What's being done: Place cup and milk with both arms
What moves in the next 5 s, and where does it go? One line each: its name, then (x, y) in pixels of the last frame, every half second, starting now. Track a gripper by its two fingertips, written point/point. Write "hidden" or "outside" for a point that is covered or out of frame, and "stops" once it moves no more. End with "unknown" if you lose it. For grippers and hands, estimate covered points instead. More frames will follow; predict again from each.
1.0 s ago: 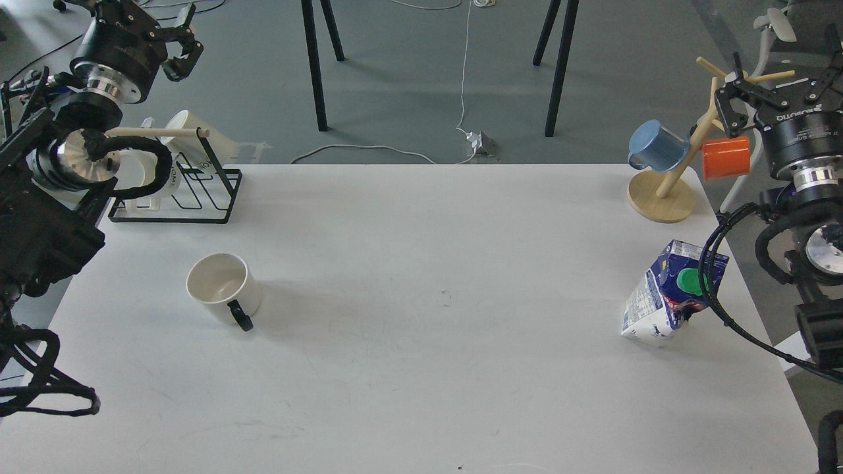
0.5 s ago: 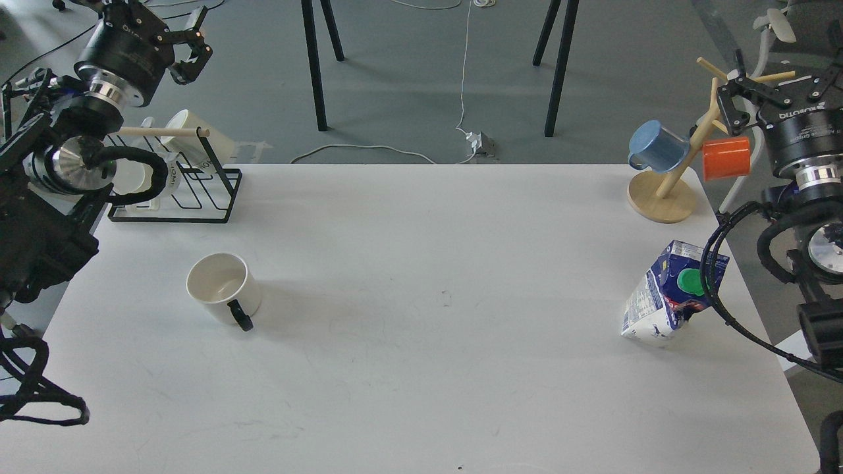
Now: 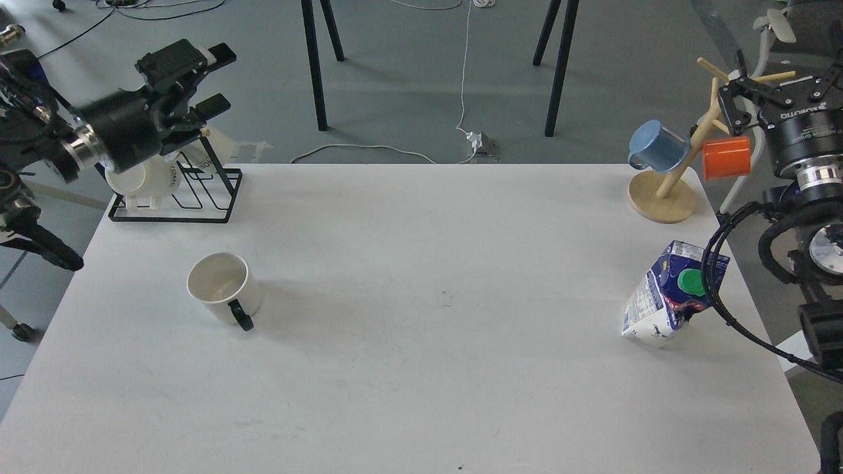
white mug with black handle: (224, 290) (224, 290) (250, 283) (277, 276) (341, 280) (438, 334) stops
robot's left gripper: (233, 80)/(224, 119) (230, 220)/(198, 212) (203, 278)/(193, 274) (228, 273)/(227, 273) (338, 250)/(338, 250) (438, 312)/(437, 310) (432, 310)/(418, 294) (441, 159)/(405, 164) outside/(264, 56) (116, 60)/(182, 99) (86, 80)/(153, 116)
robot's right gripper: (820, 31)/(735, 55) (821, 30)/(736, 54) (818, 31)/(733, 56) (816, 29)/(731, 55) (829, 33)/(743, 58) (833, 36)/(747, 62) (835, 36)/(748, 62) (839, 54)/(751, 83) outside/(764, 195) (798, 331)/(723, 333) (720, 314)/(655, 321)

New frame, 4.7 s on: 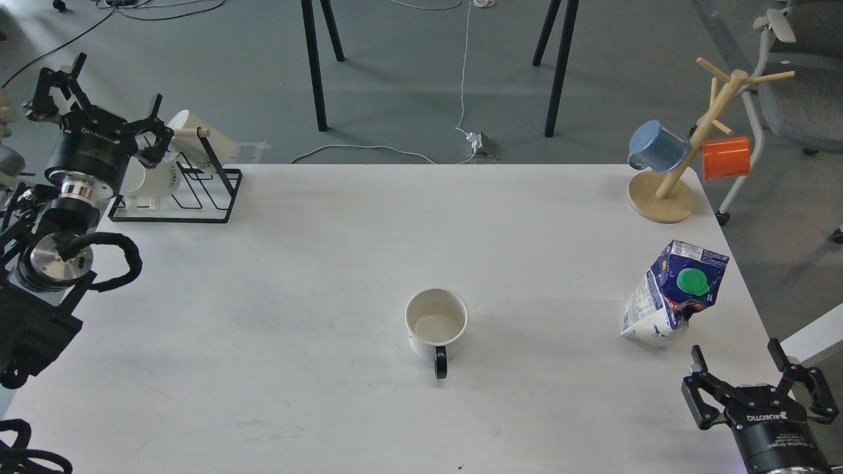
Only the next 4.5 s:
blue and white milk carton with green cap: (673, 292) (673, 292) (670, 291) (648, 288) (596, 285) (529, 290) (505, 302) stops
robot's left gripper: (94, 76)/(161, 112) (78, 85)/(144, 121) (64, 86)/(131, 122) (64, 88)/(130, 124) (62, 86)/(129, 122) (47, 100)/(113, 136) (46, 99)/(113, 135) (46, 102)/(112, 137) (50, 103)/(116, 138) (64, 97)/(129, 131)
robot's right gripper: (759, 343)/(689, 348) (702, 312)/(642, 320) (683, 304)/(636, 310) (658, 302)/(643, 304) (607, 308)/(592, 311) (532, 302)/(519, 308) (526, 312)/(493, 327) (541, 318)/(489, 342) (610, 341)/(554, 369) (788, 155)/(707, 185)

